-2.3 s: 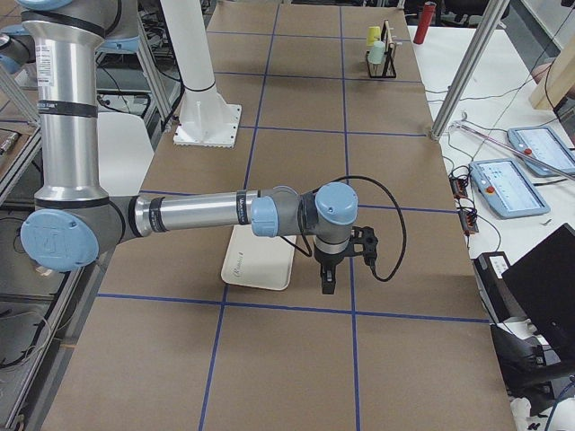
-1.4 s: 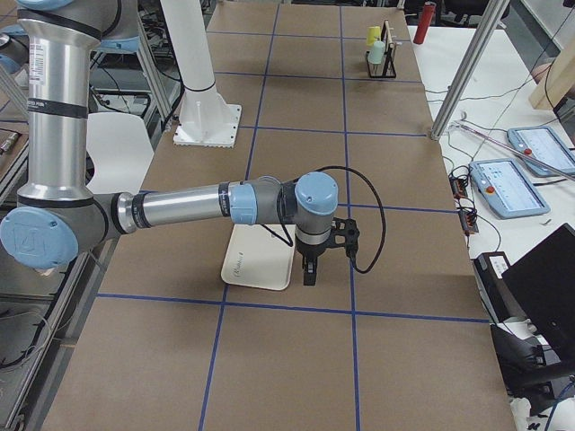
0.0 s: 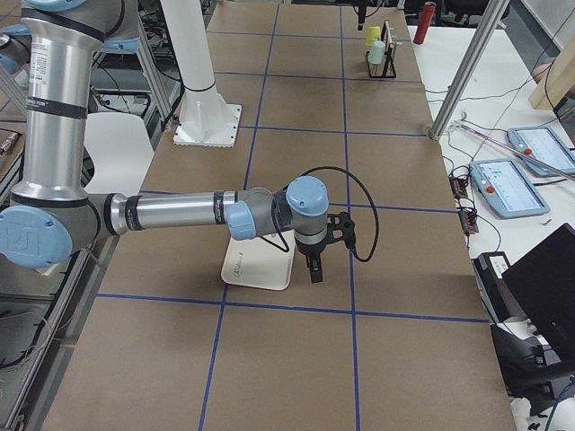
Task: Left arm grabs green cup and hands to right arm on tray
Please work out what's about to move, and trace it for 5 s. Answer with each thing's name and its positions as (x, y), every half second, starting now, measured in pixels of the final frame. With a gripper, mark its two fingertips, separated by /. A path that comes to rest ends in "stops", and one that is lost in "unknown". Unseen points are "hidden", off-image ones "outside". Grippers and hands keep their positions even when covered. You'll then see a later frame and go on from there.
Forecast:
pale green cup: (376, 52) (376, 52) (376, 52) (376, 52) (376, 52) (376, 51) (375, 42) (374, 32) (359, 39) (335, 55) (316, 63)
robot's left gripper: (355, 22)/(355, 31) (367, 35)/(367, 46) (369, 41)/(370, 52) (370, 44)/(370, 55) (371, 46)/(372, 57) (372, 48)/(372, 58) (377, 42)/(377, 49) (372, 25)/(373, 32) (356, 33)/(358, 39) (329, 56)/(331, 58) (311, 66)/(315, 60)
robot's right gripper: (310, 248)/(316, 277) (309, 250)/(315, 279) (309, 251)/(315, 280) (310, 250)/(315, 279) (310, 250)/(316, 279) (310, 249)/(317, 278) (311, 249)/(317, 277) (312, 247)/(318, 276) (325, 227)/(332, 255) (337, 187)/(341, 215) (339, 153)/(341, 180)

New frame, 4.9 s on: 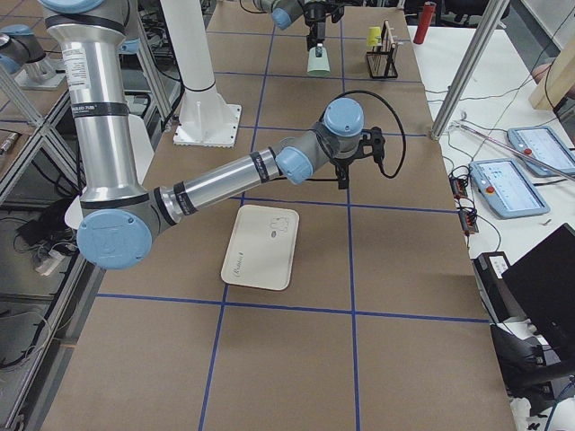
pale green cup: (318, 62) (306, 66) (301, 61) (296, 55) (292, 48) (290, 44) (289, 45) (287, 47) (285, 49) stops
robot's left gripper: (313, 64)/(318, 59) (300, 71)/(306, 63) (292, 67)/(299, 56) (287, 63)/(294, 49) (284, 55)/(291, 39) (282, 52)/(290, 36) (283, 52)/(291, 36) (281, 55)/(290, 39) (277, 57)/(285, 41) (275, 58)/(283, 42) (274, 60)/(284, 43)
robot's right gripper: (339, 157)/(342, 185) (335, 132)/(335, 159) (326, 111)/(324, 138) (314, 89)/(310, 115) (302, 64)/(296, 89) (294, 56)/(287, 79) (288, 55)/(281, 77) (285, 53)/(278, 74) (284, 52)/(277, 72) (280, 53)/(277, 64) (278, 55)/(277, 60)

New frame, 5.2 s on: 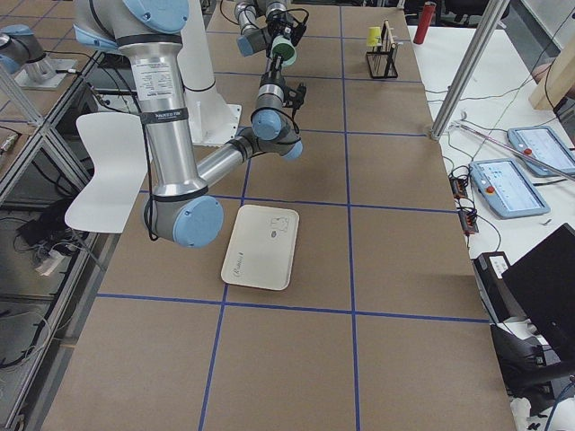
pale green cup: (283, 51) (290, 68) (297, 85) hidden hidden hidden hidden (271, 217) (267, 227) (264, 235) (265, 237)
robot's left gripper: (274, 62)/(285, 41) (280, 60)/(291, 38) (296, 54)/(307, 32) (312, 55)/(323, 35) (319, 67)/(326, 56) (320, 66)/(325, 64) (319, 63)/(323, 66) stops
robot's right gripper: (278, 55)/(276, 59) (279, 59)/(279, 61) (291, 84)/(291, 85) (310, 129)/(310, 130) (327, 163)/(327, 164) (331, 193)/(331, 194) (306, 211)/(306, 212) (272, 230)/(272, 231) (265, 240)/(265, 241) (264, 244)/(265, 245) (269, 234)/(270, 249)

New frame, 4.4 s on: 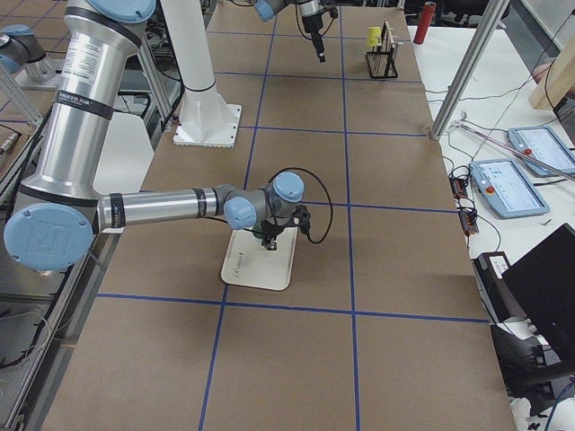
robot's left gripper: (318, 60)/(321, 65) (318, 60)/(321, 64) (320, 56)/(322, 61) (321, 37)/(320, 45) (322, 7)/(318, 16) outside/(315, 3) outside/(314, 2) outside/(315, 1) outside stops
robot's right gripper: (264, 243)/(265, 244) (267, 237)/(268, 248) (281, 225)/(284, 250) (299, 229)/(301, 257) (307, 234)/(309, 262) (310, 239)/(310, 267) (310, 241)/(309, 270) (316, 243)/(315, 271) stops

